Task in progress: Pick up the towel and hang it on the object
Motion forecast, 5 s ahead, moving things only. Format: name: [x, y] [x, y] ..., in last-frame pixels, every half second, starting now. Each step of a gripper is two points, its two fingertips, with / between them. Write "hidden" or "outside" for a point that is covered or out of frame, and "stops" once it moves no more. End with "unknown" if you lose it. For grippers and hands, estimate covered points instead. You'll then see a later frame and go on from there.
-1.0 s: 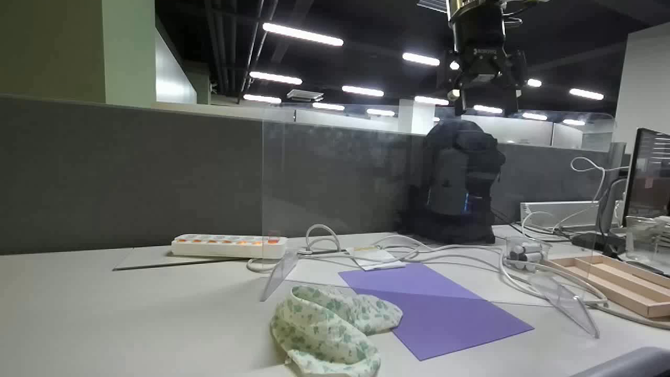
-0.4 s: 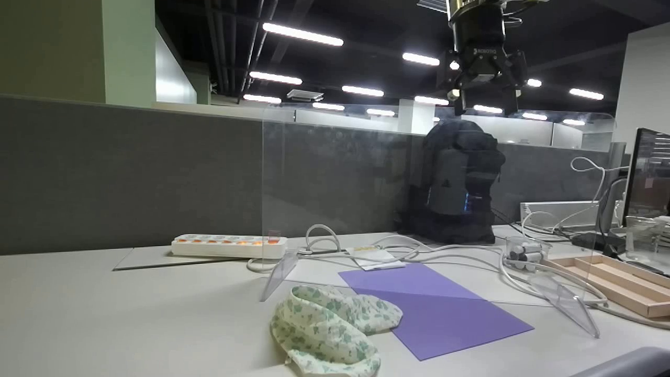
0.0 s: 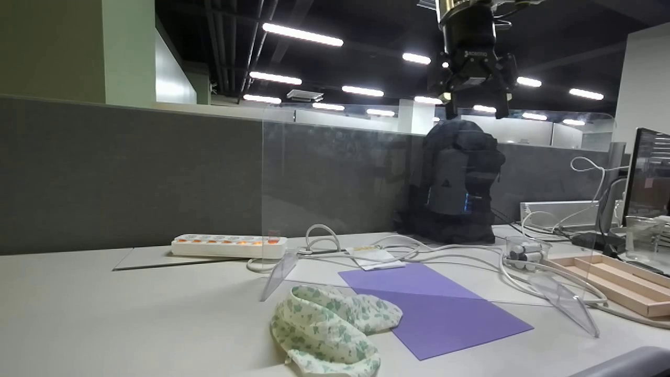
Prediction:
green floral towel: [331, 330] [331, 330] [331, 330] [331, 330] [331, 330] [331, 330] [331, 330] [331, 330] [331, 330] [331, 330] [309, 337]
gripper: [499, 118]/[454, 118] [420, 162]/[379, 164] [371, 196]/[330, 199] [371, 194]/[329, 198] [372, 202]/[336, 213] [361, 232]/[336, 256] [335, 262]/[312, 291] [323, 272]/[297, 300] [313, 282]/[297, 298] [301, 297]/[300, 298] [272, 279]/[271, 280]

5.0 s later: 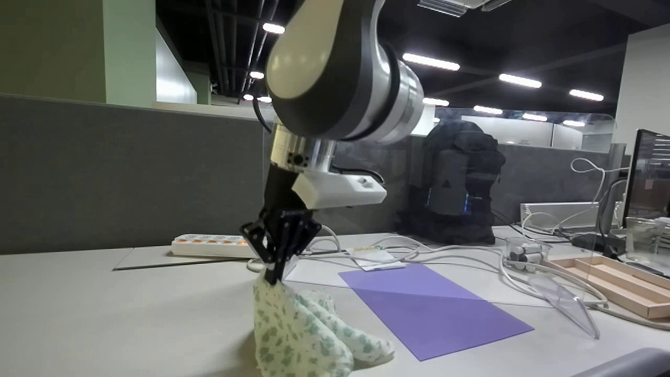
green floral towel: [309, 337] [239, 211] [233, 184] [257, 135] [297, 66] [329, 65] [332, 84] [328, 99] [326, 113] [324, 118] [318, 125]
gripper: [272, 279]/[271, 280] [247, 140]/[246, 140] [254, 102]/[253, 102] [245, 57]/[244, 57] outside outside [335, 23]/[335, 22] [333, 43]/[332, 43] [336, 59]/[336, 59] [342, 66]/[331, 65] [348, 57]/[315, 53]

